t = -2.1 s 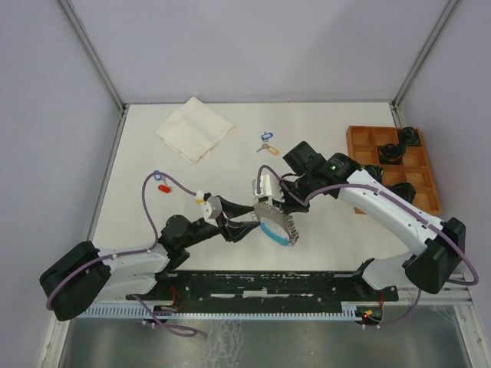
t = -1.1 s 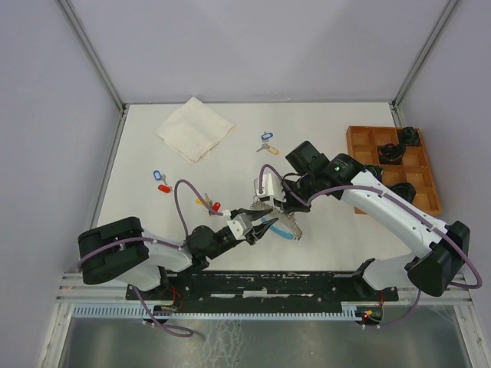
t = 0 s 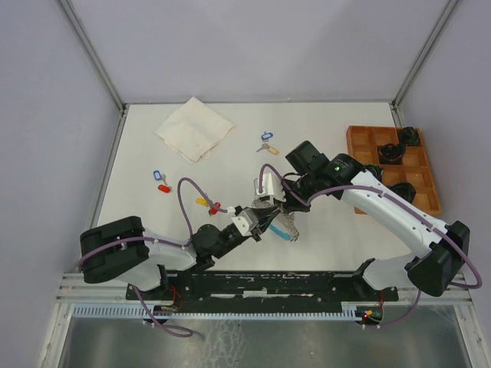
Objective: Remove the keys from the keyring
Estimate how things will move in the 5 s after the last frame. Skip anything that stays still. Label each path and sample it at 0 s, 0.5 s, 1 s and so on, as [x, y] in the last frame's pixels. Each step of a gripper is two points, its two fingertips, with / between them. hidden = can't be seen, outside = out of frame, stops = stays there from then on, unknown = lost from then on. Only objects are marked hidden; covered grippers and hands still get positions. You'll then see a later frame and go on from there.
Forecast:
robot's left gripper: [279, 207]/[280, 209] [279, 208]/[279, 208] [277, 209]/[277, 209] [271, 212]/[271, 212] [265, 215]/[269, 223] [272, 214]/[276, 221] [277, 213]/[280, 216] [277, 211]/[279, 213] [278, 211]/[278, 211] [276, 209]/[276, 209] [273, 209]/[273, 209]

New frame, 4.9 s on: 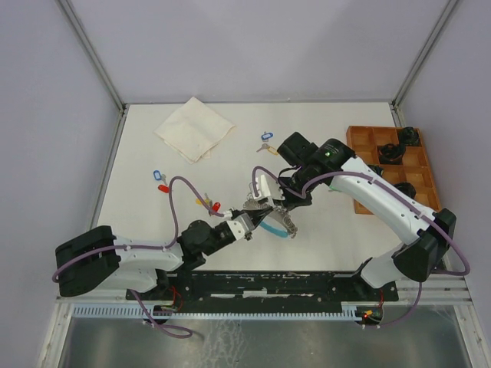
large metal keyring with blue handle: [271, 218] [272, 223] [272, 224] [275, 223] [275, 223] [276, 222] [276, 220] [278, 220] [283, 222] stops
robot's left gripper: [273, 207]/[273, 207] [271, 213]/[271, 213] [272, 215]/[272, 215] [274, 217]/[274, 217] [272, 218]/[272, 218] [269, 217]/[271, 223] [274, 212]/[279, 222] [280, 211]/[283, 218] [282, 212]/[284, 217] stops

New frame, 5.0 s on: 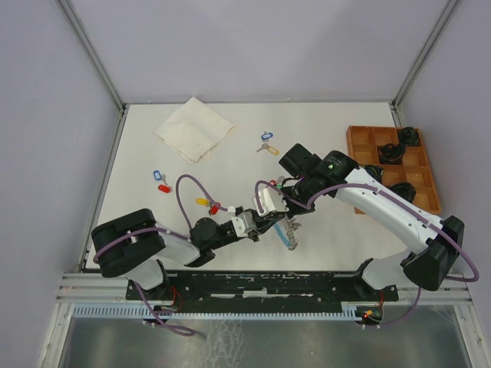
robot's left gripper: [284, 214]/[284, 215] [283, 213]/[283, 213] [278, 212]/[278, 212] [277, 210]/[277, 210] [280, 210]/[282, 214] [272, 206]/[278, 220] [280, 208]/[284, 220] [285, 211]/[287, 217] [285, 214]/[286, 215] [285, 213]/[285, 213] [278, 208]/[278, 208]

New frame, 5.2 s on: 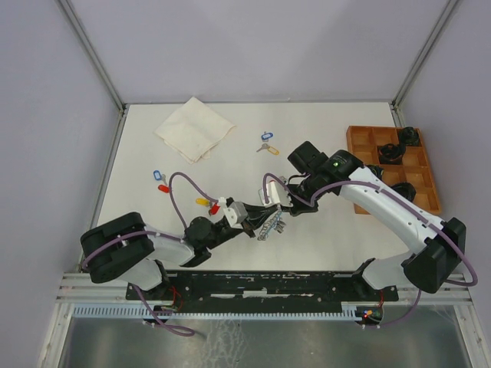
large metal keyring with blue handle: [277, 217] [278, 219] [280, 220] stops
robot's left gripper: [277, 206]/[277, 206] [277, 209]/[277, 209] [276, 208]/[278, 211] [262, 211]/[271, 225] [258, 205]/[269, 224] [258, 208]/[268, 226] [259, 209]/[269, 229] [270, 208]/[275, 219] [275, 206]/[278, 216] [279, 205]/[281, 215] [282, 210]/[284, 220]

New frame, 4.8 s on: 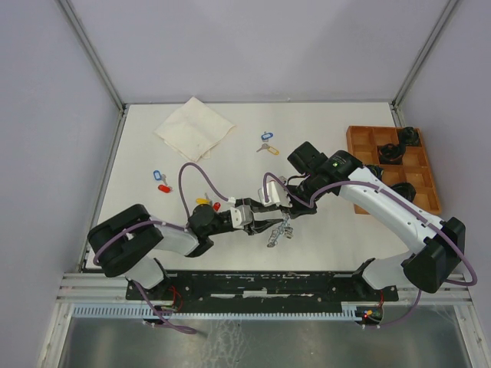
robot's left gripper: [281, 209]/[283, 219] [283, 210]/[285, 219] [285, 213]/[286, 217] [283, 214]/[283, 214] [278, 211]/[278, 211] [282, 211]/[282, 211] [276, 212]/[278, 219] [267, 211]/[271, 225] [258, 197]/[267, 216] [258, 201]/[267, 219] [261, 204]/[268, 223]

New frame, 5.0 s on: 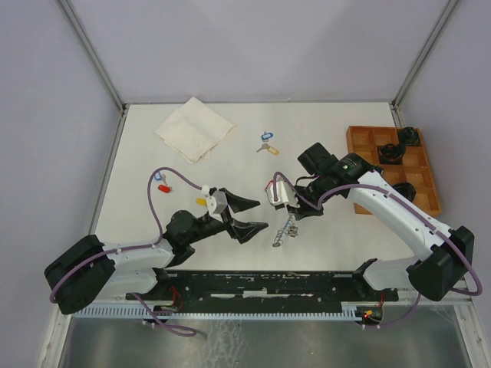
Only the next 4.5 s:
robot's left gripper: [260, 203]/[268, 223] [274, 202]/[278, 215] [284, 207]/[285, 215] [286, 212]/[287, 219] [289, 214]/[289, 220] [290, 213]/[290, 218] [291, 213]/[291, 218] [291, 215]/[291, 215] [285, 215]/[285, 215] [283, 213]/[283, 213]

